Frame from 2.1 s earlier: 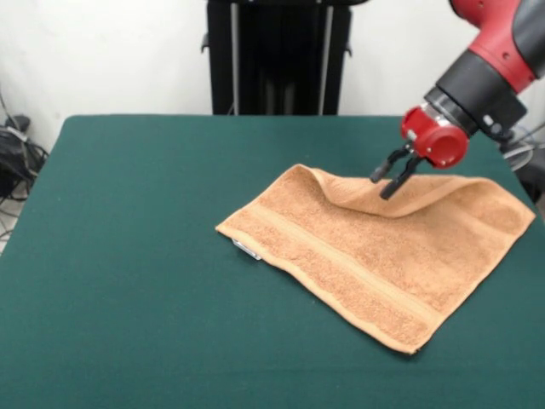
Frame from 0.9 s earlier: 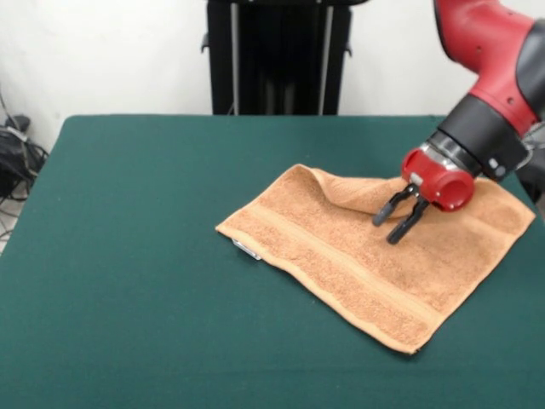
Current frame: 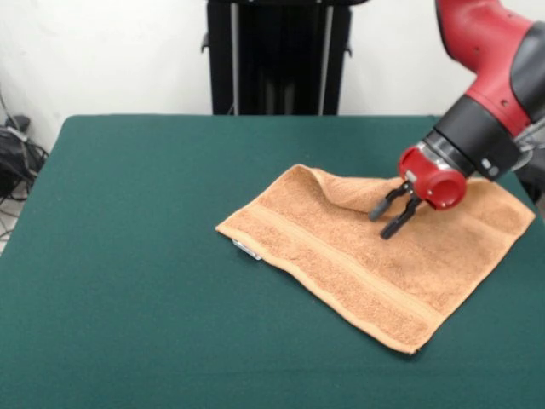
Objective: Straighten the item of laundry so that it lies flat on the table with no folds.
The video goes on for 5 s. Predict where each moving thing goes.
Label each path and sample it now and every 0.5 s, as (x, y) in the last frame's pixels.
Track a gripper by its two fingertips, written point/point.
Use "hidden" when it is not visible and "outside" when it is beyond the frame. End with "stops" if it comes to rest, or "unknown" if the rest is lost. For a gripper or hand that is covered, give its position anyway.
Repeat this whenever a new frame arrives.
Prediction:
robot gripper: (372, 218)/(384, 237) (364, 192)/(370, 209) (370, 189)/(375, 208) (380, 180)/(384, 199) (394, 160)/(393, 179) (404, 149)/(401, 167) (402, 143)/(400, 162) (379, 140)/(375, 156) (386, 160)/(387, 178) (388, 184)/(397, 203) (375, 204)/(387, 224)

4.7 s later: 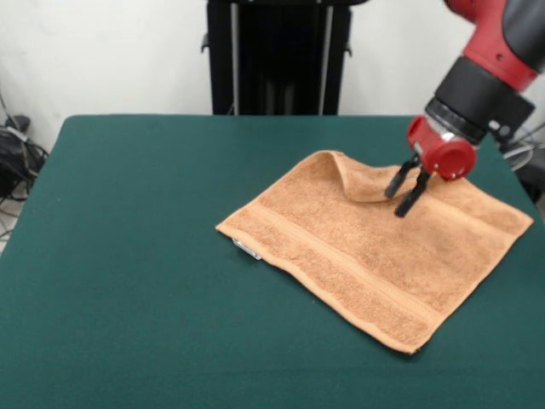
robot gripper: (387, 196)/(399, 216) (366, 209)/(379, 230) (350, 217)/(363, 239) (357, 203)/(370, 225) (365, 189)/(376, 210) (378, 170)/(382, 192) (398, 150)/(396, 172) (410, 143)/(409, 166) (420, 151)/(427, 172) (417, 163)/(428, 183) (409, 169)/(424, 189)

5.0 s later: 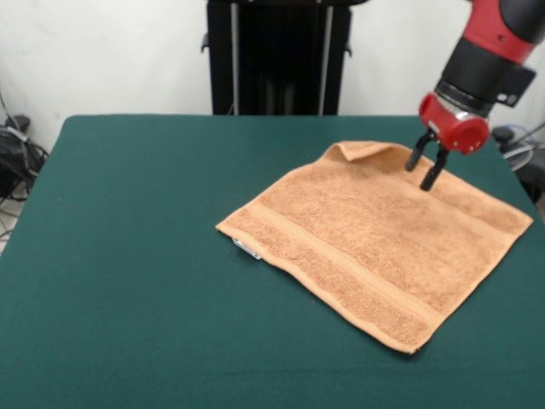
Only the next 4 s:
robot gripper: (409, 169)/(424, 189) (392, 164)/(407, 182) (371, 145)/(386, 161) (348, 110)/(362, 125) (346, 71)/(353, 87) (347, 52)/(353, 69) (336, 52)/(343, 66) (317, 57)/(326, 70) (288, 54)/(310, 67)

